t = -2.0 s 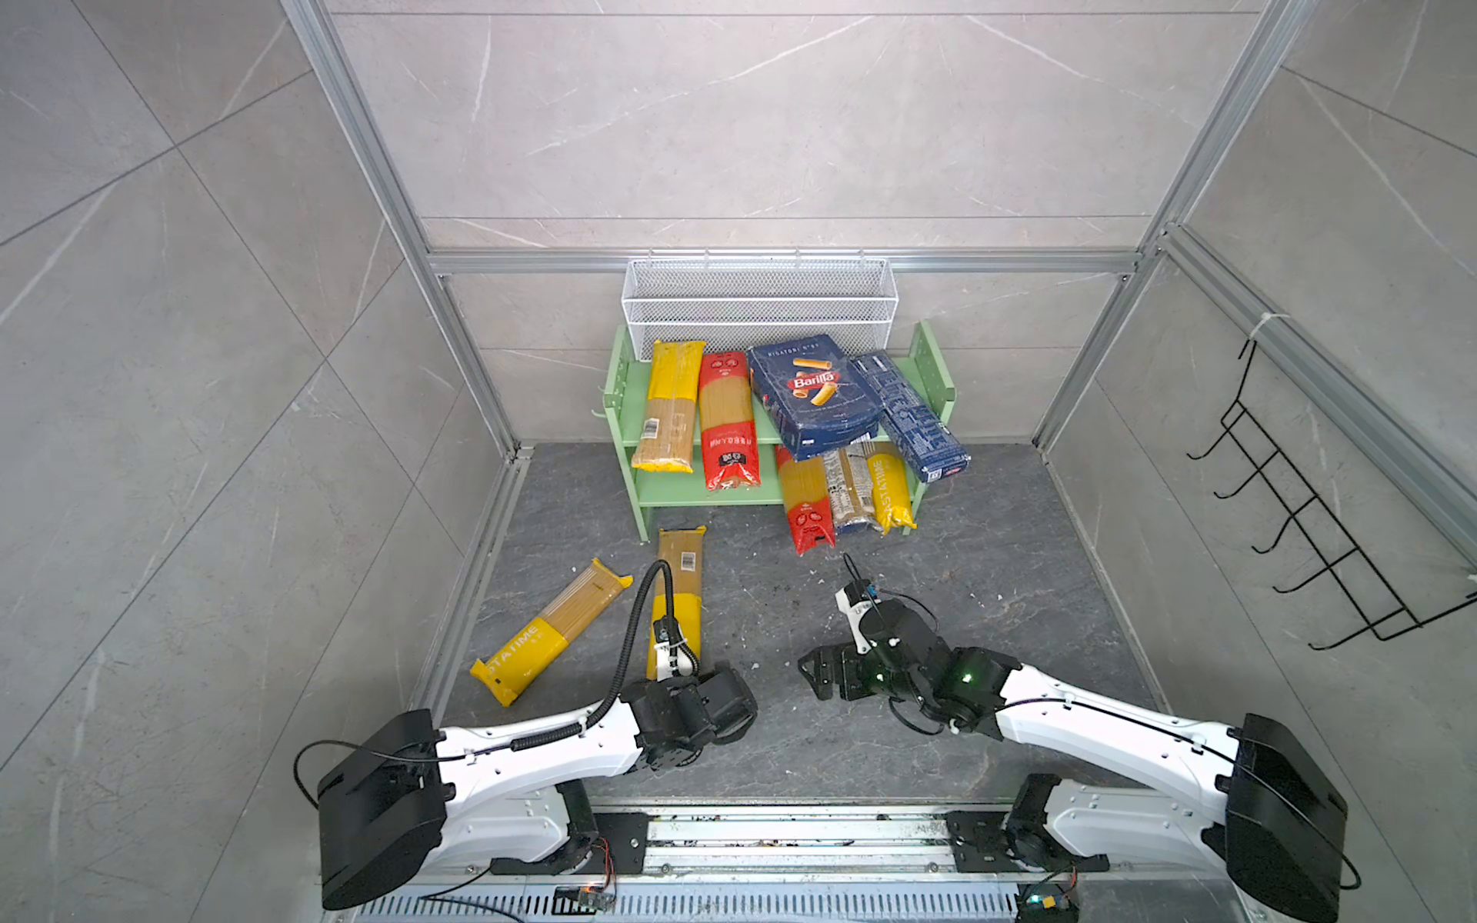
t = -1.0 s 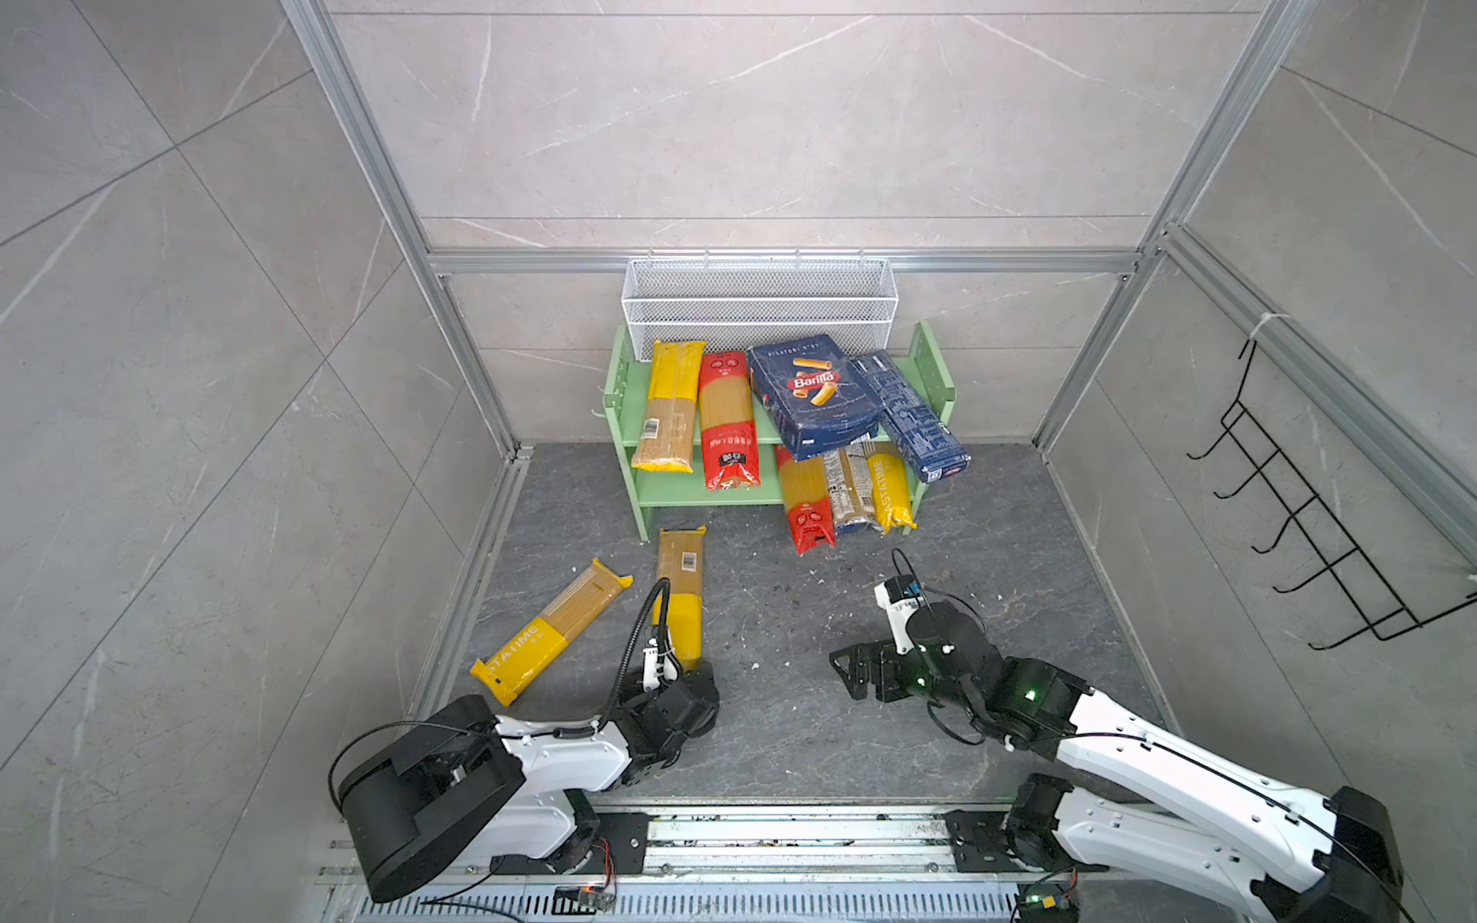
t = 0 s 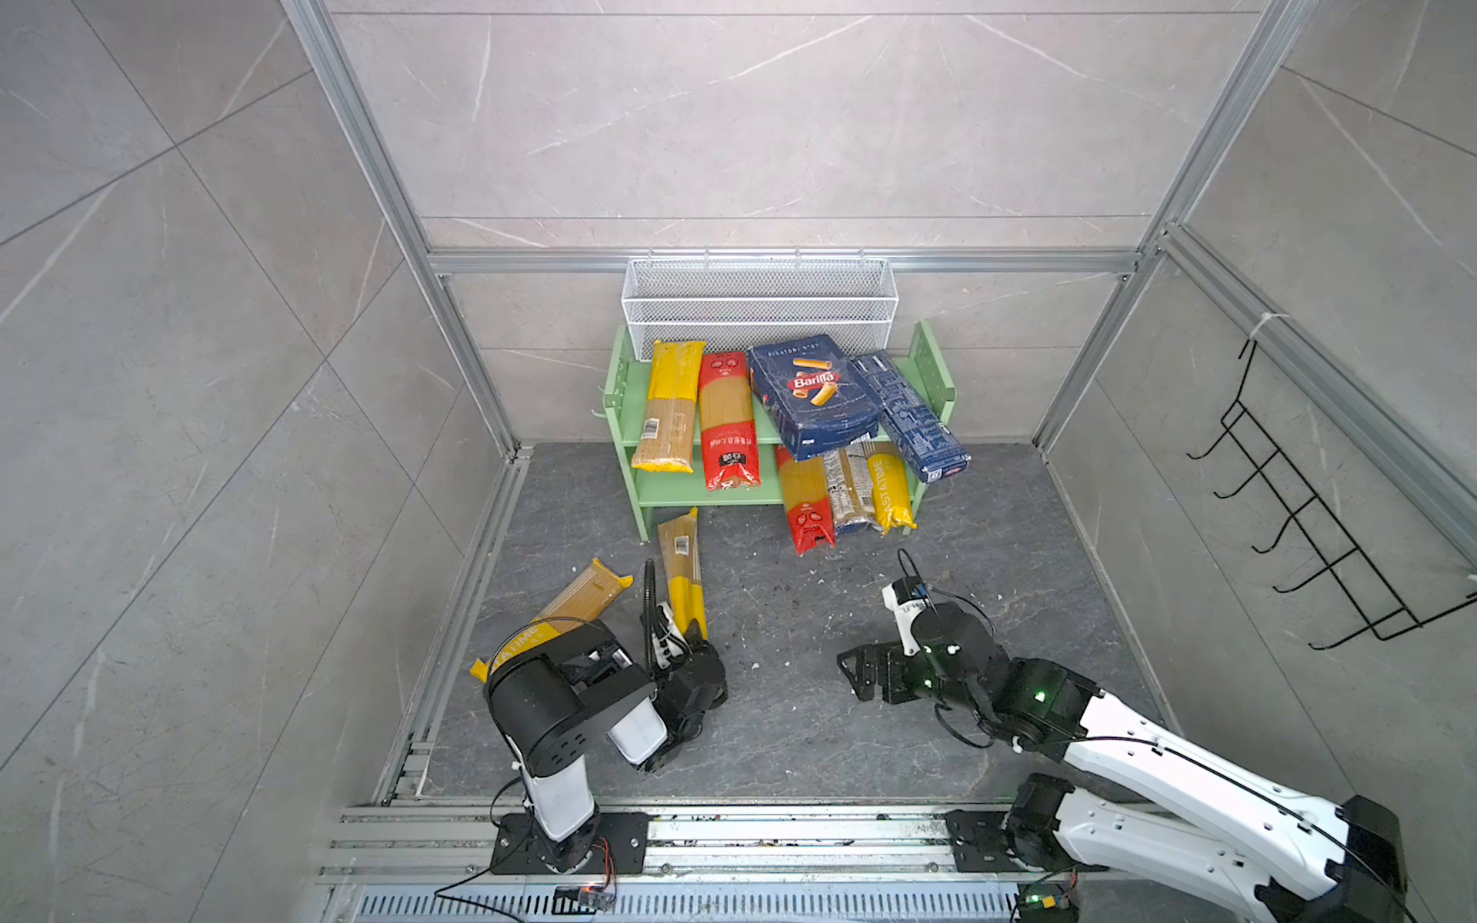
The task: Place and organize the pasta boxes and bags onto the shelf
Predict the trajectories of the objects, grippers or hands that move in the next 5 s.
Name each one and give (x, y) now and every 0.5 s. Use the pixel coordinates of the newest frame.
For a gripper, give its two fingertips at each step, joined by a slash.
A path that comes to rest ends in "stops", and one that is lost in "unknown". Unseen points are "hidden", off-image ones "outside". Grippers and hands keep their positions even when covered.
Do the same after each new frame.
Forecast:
yellow spaghetti bag: (683, 584) (718, 632) (709, 635) (705, 629) (704, 600) (717, 565) (751, 537) (766, 513) (763, 495) stops
robot's left gripper: (684, 638)/(694, 634) (701, 681)/(714, 680) (680, 692)/(694, 693) (682, 683)/(697, 685) (679, 665)/(695, 667) (698, 618)/(712, 620) (729, 584)/(743, 586) (753, 535)/(766, 536) (749, 507)/(763, 507) (742, 485)/(786, 484) (732, 531)/(782, 533)
robot's right gripper: (839, 660)/(892, 651) (836, 657)/(886, 649) (842, 656)/(892, 646) (844, 656)/(894, 646) (844, 651)/(894, 641) (852, 650)/(903, 639) (853, 652)/(907, 639) (859, 645)/(914, 632) (869, 636)/(925, 626) stops

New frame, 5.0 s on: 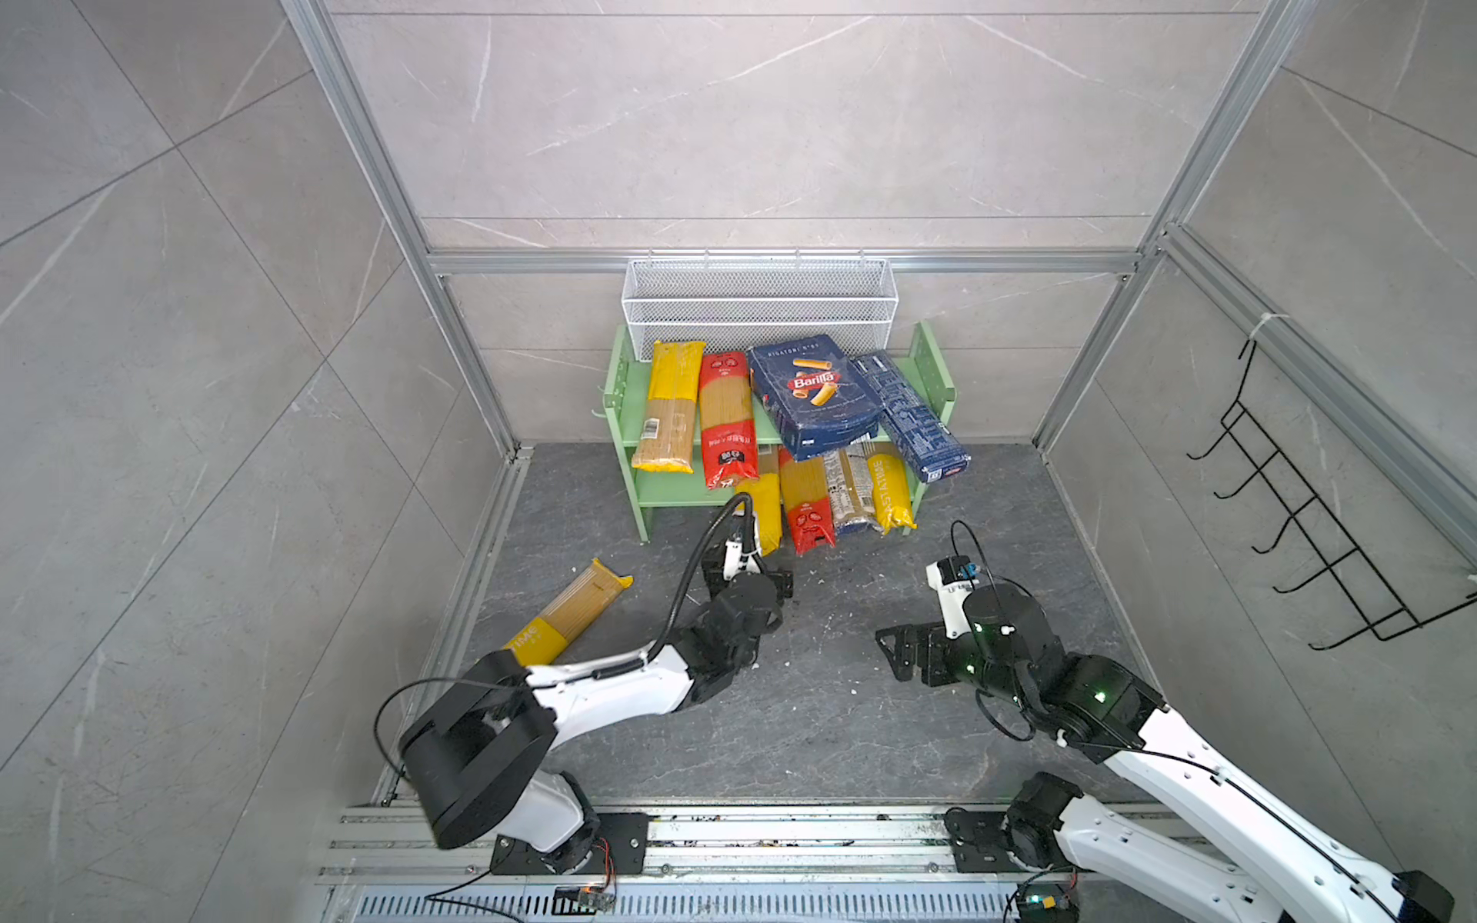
robot's left gripper: (728, 538)/(779, 539) (543, 630)/(589, 595) (492, 681)/(526, 635) (474, 681)/(502, 636) (490, 647)/(520, 610) (521, 643)/(552, 611) (559, 635)/(593, 608) (580, 629)/(614, 606) (540, 629)/(574, 598) (524, 633)/(555, 600) (552, 623)/(580, 595)

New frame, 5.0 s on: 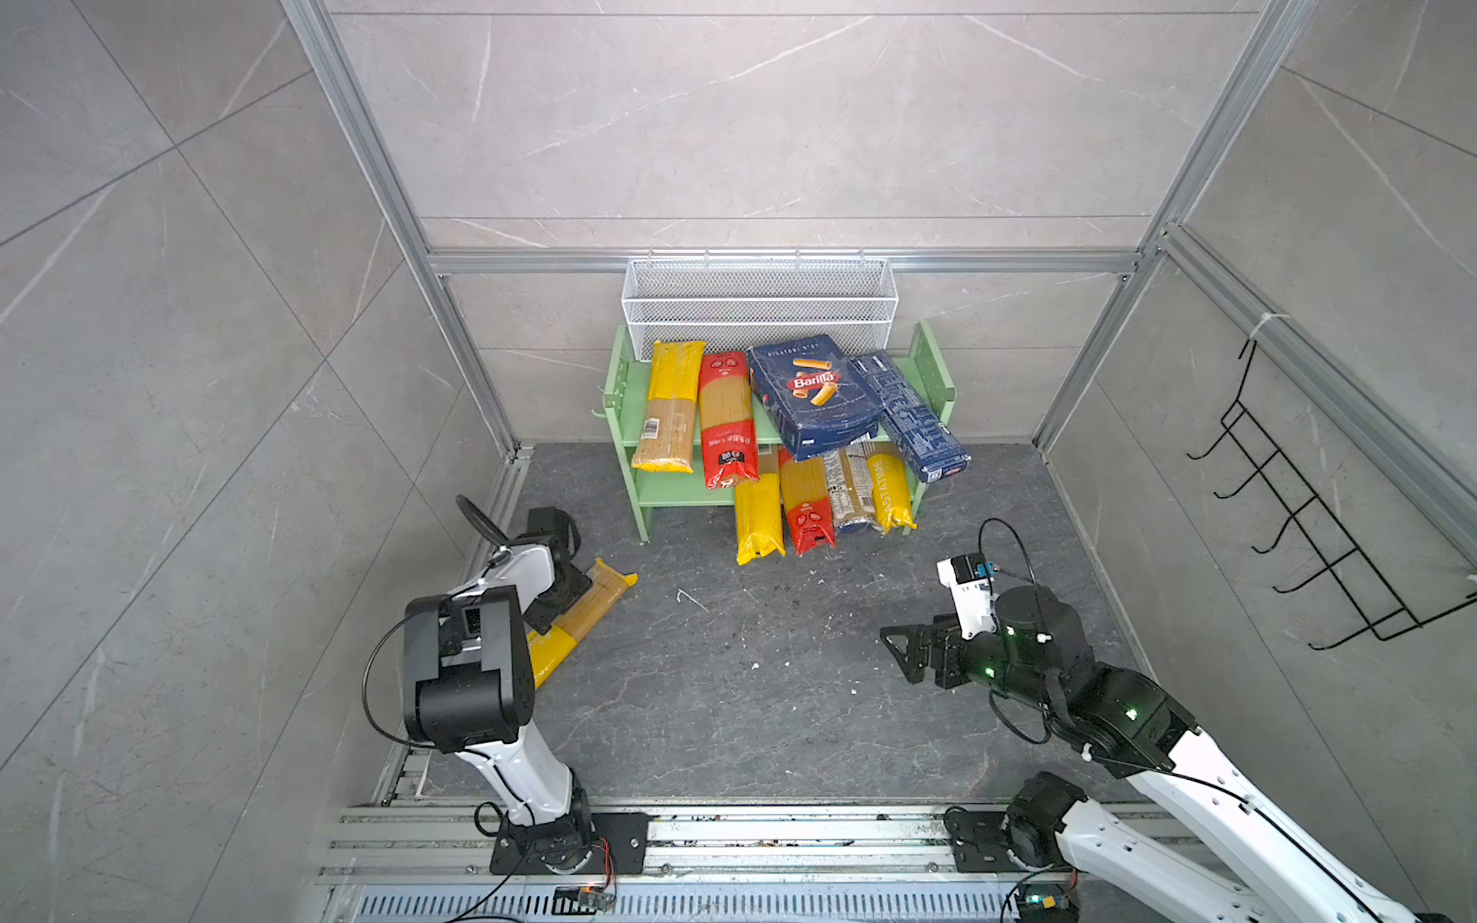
yellow spaghetti bag: (561, 635) (621, 639) (674, 660) (678, 680) (653, 708) (637, 713) (637, 713) (637, 708) (637, 703) (641, 696) (645, 689)
robot's left gripper: (547, 625)/(575, 596) (618, 612)/(644, 593) (730, 627)/(759, 617) (712, 669)/(744, 654) (684, 720)/(720, 704) (659, 762)/(722, 740) (607, 771)/(671, 740) (596, 781)/(656, 748) (603, 764)/(659, 733) (611, 740)/(663, 716) (631, 723)/(649, 717)
robot's right gripper: (882, 633)/(933, 620) (890, 636)/(941, 623) (892, 640)/(942, 626) (890, 642)/(938, 629) (883, 641)/(930, 629) (854, 638)/(898, 627) (852, 640)/(895, 626) (859, 635)/(903, 620) (865, 635)/(910, 620) (872, 636)/(918, 621) (876, 634)/(922, 619)

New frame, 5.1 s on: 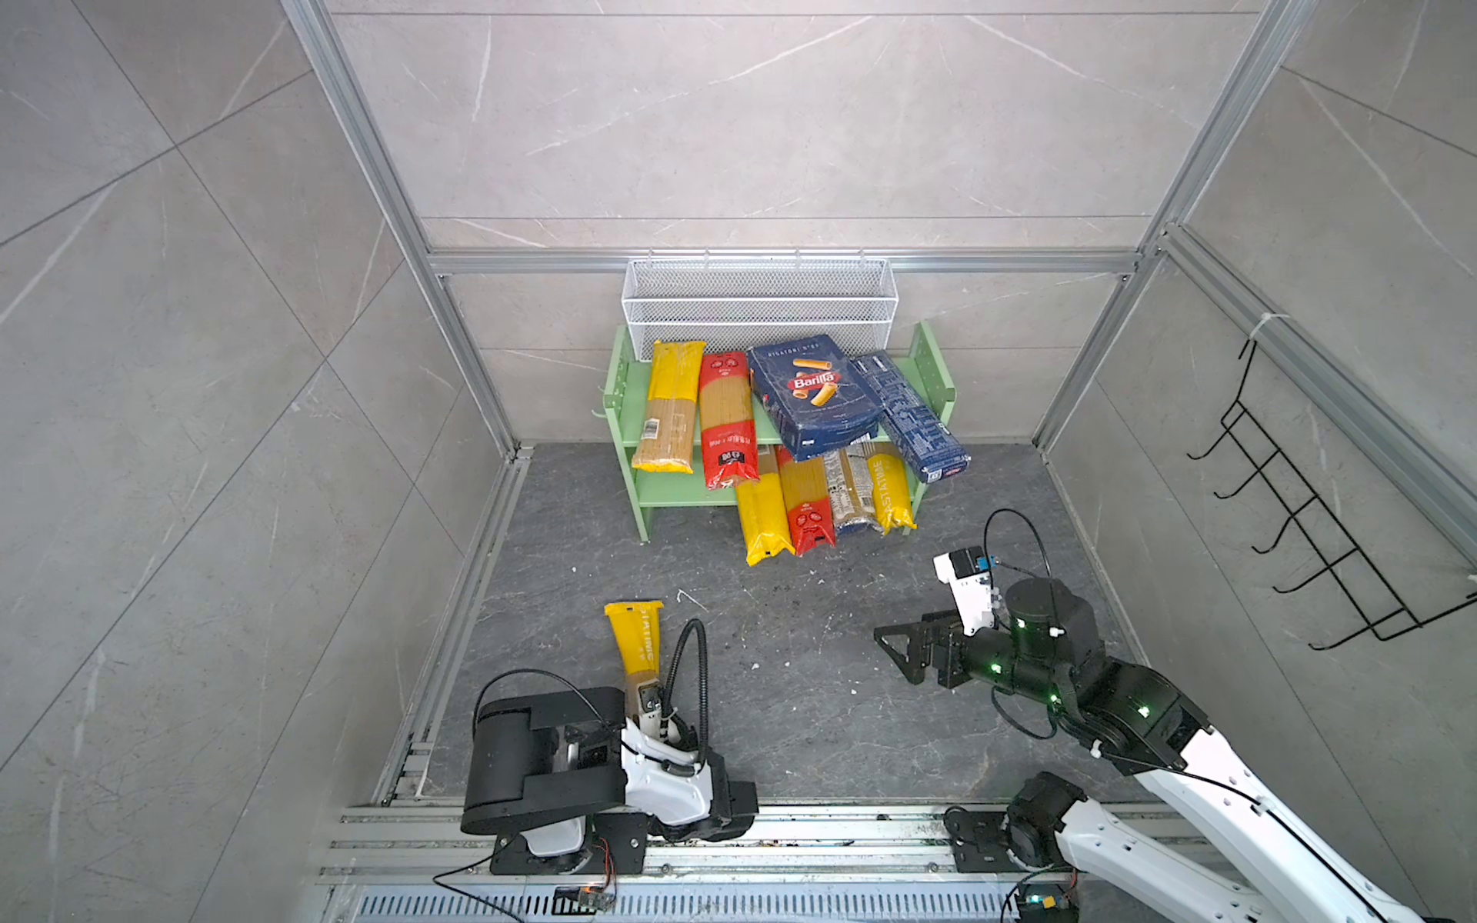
yellow spaghetti bag: (646, 688) (653, 692) (696, 693) (680, 680) (677, 644) (681, 626) (685, 608) (683, 579) (679, 545) (682, 515) (684, 494)
robot's left gripper: (630, 724)/(650, 717) (643, 721)/(663, 716) (680, 720)/(700, 716) (667, 711)/(689, 709) (666, 670)/(687, 669) (678, 639)/(698, 640) (672, 640)/(692, 642) (666, 615)/(687, 617) (667, 580)/(687, 580) (673, 551)/(692, 551) (680, 523)/(699, 522)
robot's right gripper: (876, 634)/(921, 619) (872, 632)/(919, 619) (868, 618)/(916, 606) (864, 605)/(913, 594) (864, 602)/(914, 591) (864, 598)/(915, 588) (857, 596)/(909, 586) (838, 586)/(889, 577) (819, 570)/(869, 562) (818, 560)/(868, 551) (828, 551)/(879, 545)

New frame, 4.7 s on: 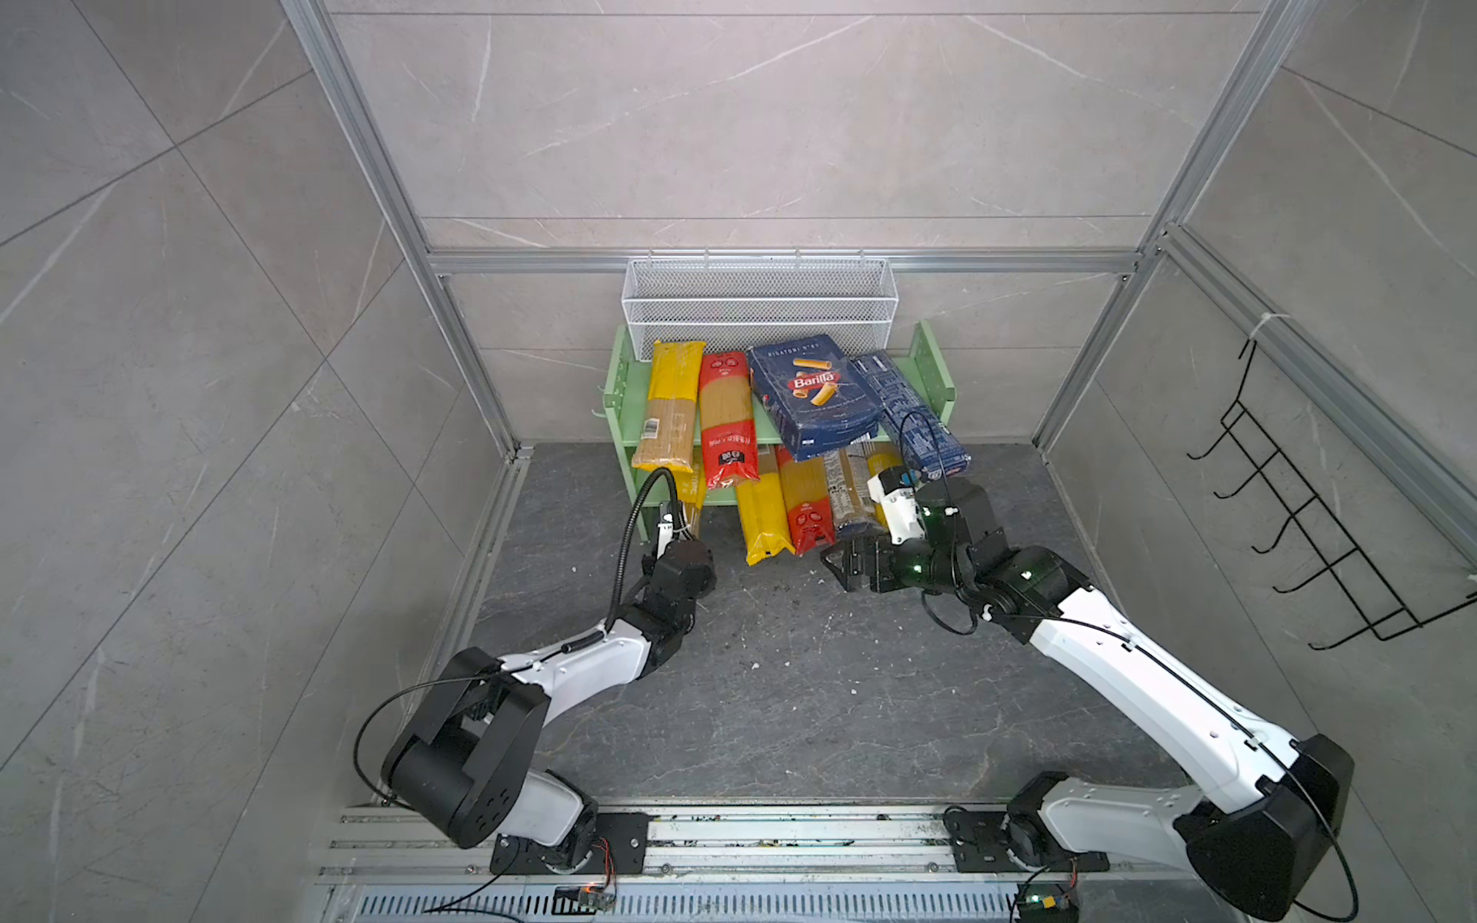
robot's left gripper: (674, 540)/(693, 538) (681, 513)/(699, 512) (682, 502)/(700, 500) (678, 497)/(705, 495) (669, 489)/(710, 485) (670, 505)/(713, 503) (654, 543)/(714, 542) (570, 585)/(632, 567) (520, 616)/(579, 591) (531, 598)/(588, 580) (553, 593)/(611, 581)
robot's right gripper: (823, 556)/(873, 548) (830, 551)/(880, 546) (833, 549)/(884, 545) (836, 548)/(886, 544) (838, 549)/(888, 545) (840, 548)/(890, 543) (849, 568)/(899, 563) (883, 587)/(938, 587) (955, 568)/(1016, 582) (949, 575)/(1008, 585) (938, 565)/(995, 571)

